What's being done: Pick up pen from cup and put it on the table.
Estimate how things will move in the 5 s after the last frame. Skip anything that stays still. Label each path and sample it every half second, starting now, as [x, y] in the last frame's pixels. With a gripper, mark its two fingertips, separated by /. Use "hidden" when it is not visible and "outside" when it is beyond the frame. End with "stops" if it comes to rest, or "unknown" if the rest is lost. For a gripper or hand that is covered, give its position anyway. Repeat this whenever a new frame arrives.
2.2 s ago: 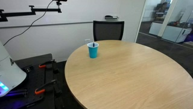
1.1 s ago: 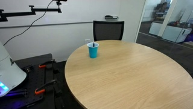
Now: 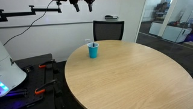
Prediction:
gripper: [91, 11]/[79, 11] [92, 24]/[80, 23] [93, 28]/[81, 27] [93, 29]/[81, 28] [93, 32]/[82, 32] [93, 37]/[87, 37] [96, 40]/[90, 40] [96, 42]/[93, 42] [97, 43]/[93, 43] [96, 44]/[93, 44] [96, 45]/[92, 45]

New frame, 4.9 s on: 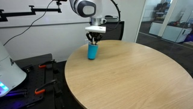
orange and black pen: [92, 50] [91, 51] [91, 51] [90, 51] [88, 47] [88, 40] [91, 37] [97, 37] [104, 37] [111, 45] [115, 53]
gripper: [96, 45]/[92, 44] [95, 46]/[91, 46] [93, 46]/[91, 46] [92, 45]/[91, 45] [90, 41]/[89, 41] [89, 33]/[88, 33] [92, 29]/[91, 29] [99, 29]/[97, 29] [109, 29]/[107, 28] [117, 39]/[116, 39] [121, 48]/[120, 47]

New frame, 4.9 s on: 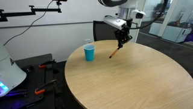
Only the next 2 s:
orange and black pen: [115, 52] [116, 55] [116, 59] [117, 62] [118, 65]
gripper: [121, 47]/[120, 46] [122, 53]/[121, 52] [123, 55]/[122, 54] [122, 58]/[121, 57] [126, 58]/[120, 52]

